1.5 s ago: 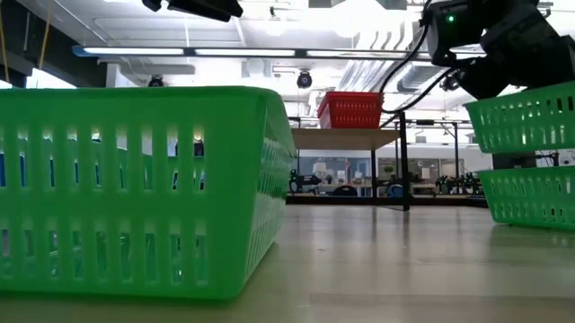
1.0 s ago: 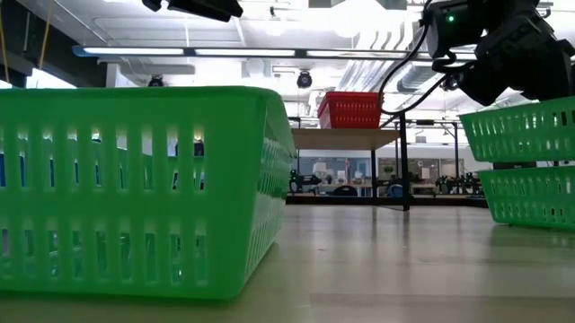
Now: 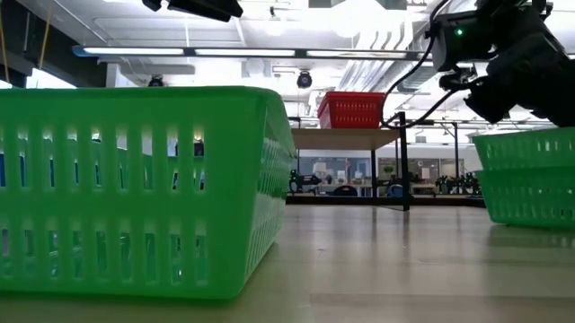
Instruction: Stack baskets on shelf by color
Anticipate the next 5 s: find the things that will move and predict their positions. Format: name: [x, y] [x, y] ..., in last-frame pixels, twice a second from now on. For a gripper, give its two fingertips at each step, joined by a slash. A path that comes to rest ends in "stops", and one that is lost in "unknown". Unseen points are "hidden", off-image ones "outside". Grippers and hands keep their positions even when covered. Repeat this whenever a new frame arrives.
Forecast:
green plastic basket: [550, 161] [550, 170] [550, 179] [548, 190] [548, 190] [543, 190] [532, 190] [520, 190] [488, 190] [459, 190] [459, 190]
green plastic basket: [552, 196] [550, 196] [549, 196] [548, 196] [548, 196] [543, 196] [532, 196] [520, 196] [488, 196] [459, 196] [459, 196]
robot's right gripper: outside outside outside [559, 122]/[566, 125] [499, 116]/[505, 120] [515, 132]/[523, 137] [522, 181]/[528, 182] [466, 204]/[472, 205] [400, 190]/[406, 195] [403, 165]/[409, 168] [451, 151]/[455, 149]

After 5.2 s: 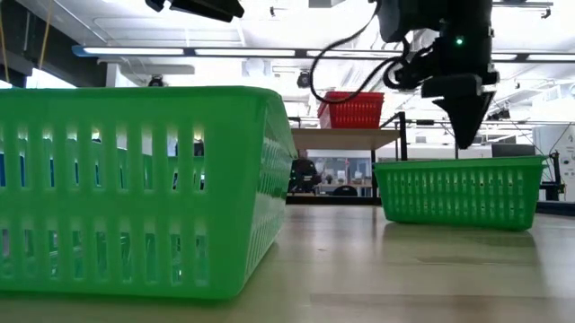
green plastic basket: [459, 190] [459, 190] [453, 190] [420, 188] [408, 188] [396, 188] [388, 188] stops
green plastic basket: [459, 196] [459, 196] [453, 195] [420, 195] [408, 195] [396, 195] [388, 195] stops
robot's left gripper: [231, 18]/[241, 14] [232, 18]/[241, 14] [232, 18]/[241, 14] [232, 18]/[242, 14] [234, 20]/[244, 13] [244, 3]/outside [230, 23]/[241, 3] [209, 20]/outside [163, 73]/[179, 44] [112, 121]/[129, 97] [105, 175]/[125, 159]
robot's right gripper: [465, 149]/[468, 145] [511, 170]/[513, 164] [516, 179]/[519, 176] [483, 184]/[487, 185] [444, 177]/[449, 181] [443, 158]/[447, 159] [437, 123]/[439, 126] [449, 122]/[450, 124] stops

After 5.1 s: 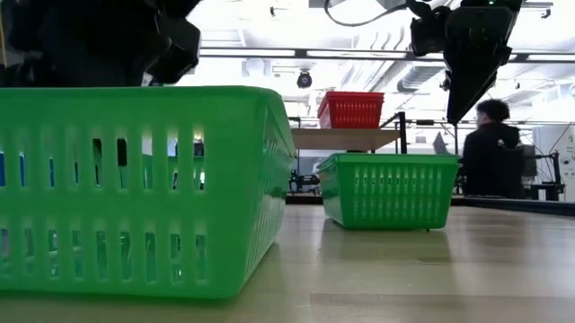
green plastic basket: [135, 188] [115, 187] [136, 169] [176, 137] [219, 102] [240, 85] [245, 76] [243, 66] [241, 62] stops
robot's left gripper: [106, 184]/[126, 169] [125, 195]/[130, 193] [168, 178]/[169, 178] [190, 125]/[190, 125] [221, 89]/[221, 89] [231, 68]/[231, 68] [240, 52]/[240, 52] [233, 43]/[233, 43] [229, 34]/[229, 34] stops
robot's right gripper: [451, 121]/[451, 124] [450, 120]/[451, 124] [448, 119]/[449, 122] [422, 91]/[422, 97] [367, 25]/[366, 37] [357, 28]/[359, 39] [335, 20]/[337, 30] [316, 20]/[324, 39] [285, 55]/[297, 70] [276, 47]/[287, 62] [278, 56]/[289, 70]

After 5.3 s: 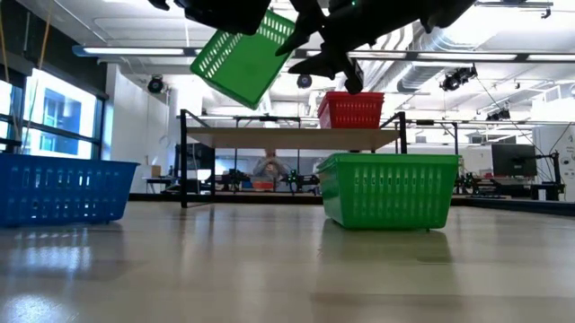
green plastic basket: [246, 59] [248, 60] [254, 64] [262, 65] [272, 62] [301, 56] [336, 41] [374, 42] [385, 53] [386, 81] [392, 112]
robot's left gripper: [234, 30]/[234, 30] [236, 30]/[236, 30] [242, 38]/[249, 40] [247, 34]/[258, 36] [244, 19]/[253, 19] [228, 18]/[236, 20] [208, 44]/[215, 47] [207, 51]/[214, 54] [208, 53]/[215, 57] stops
robot's right gripper: [278, 56]/[288, 71] [278, 64]/[279, 66] [282, 72]/[282, 72] [288, 71]/[288, 71] [290, 70]/[290, 70] [317, 62]/[317, 62] [355, 51]/[355, 51] [379, 65]/[379, 65] [392, 82]/[392, 82] [394, 115]/[394, 115] [408, 140]/[408, 140]

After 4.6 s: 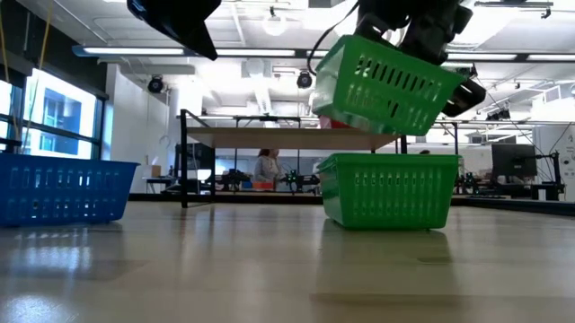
green plastic basket: [386, 87] [393, 118] [398, 145] [398, 152] [395, 141] [398, 137] [399, 139] [396, 162] [394, 180] stops
robot's left gripper: [208, 54]/[215, 58] [208, 56]/[214, 60] [207, 57]/[214, 61] [207, 57]/[214, 61] [208, 57]/[214, 61] [208, 57]/[214, 61] [208, 56]/[214, 60] [207, 61]/[212, 65] [206, 64]/[212, 67] [200, 72]/[205, 73] [191, 69]/[195, 68]
robot's right gripper: [395, 119]/[395, 119] [409, 143]/[409, 143] [415, 164]/[415, 164] [411, 165]/[411, 165] [406, 158]/[406, 158] [410, 154]/[410, 155] [410, 151]/[413, 152] [408, 145]/[426, 154] [426, 117]/[440, 127] [488, 103]/[499, 113] outside

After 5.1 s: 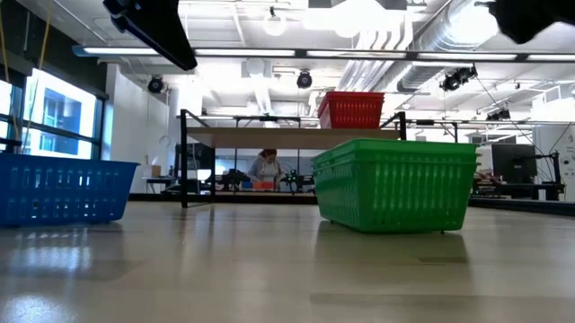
blue plastic basket: hidden hidden hidden hidden hidden [562, 34] [481, 31] [424, 38] [367, 45] [310, 52] [309, 53]
robot's left gripper: [191, 69]/[195, 68] [191, 69]/[195, 68] [191, 69]/[195, 68] [191, 69]/[195, 69] [191, 69]/[195, 69] [193, 71]/[197, 70] [197, 77]/[203, 76] [195, 88]/[207, 86] [221, 72]/[236, 65] [247, 49]/[264, 37] [252, 42]/[269, 30]
robot's right gripper: outside outside outside outside outside outside [493, 48]/[493, 48] [382, 49]/[382, 49] [351, 54]/[351, 54] [331, 53]/[331, 53] [330, 53]/[330, 53]

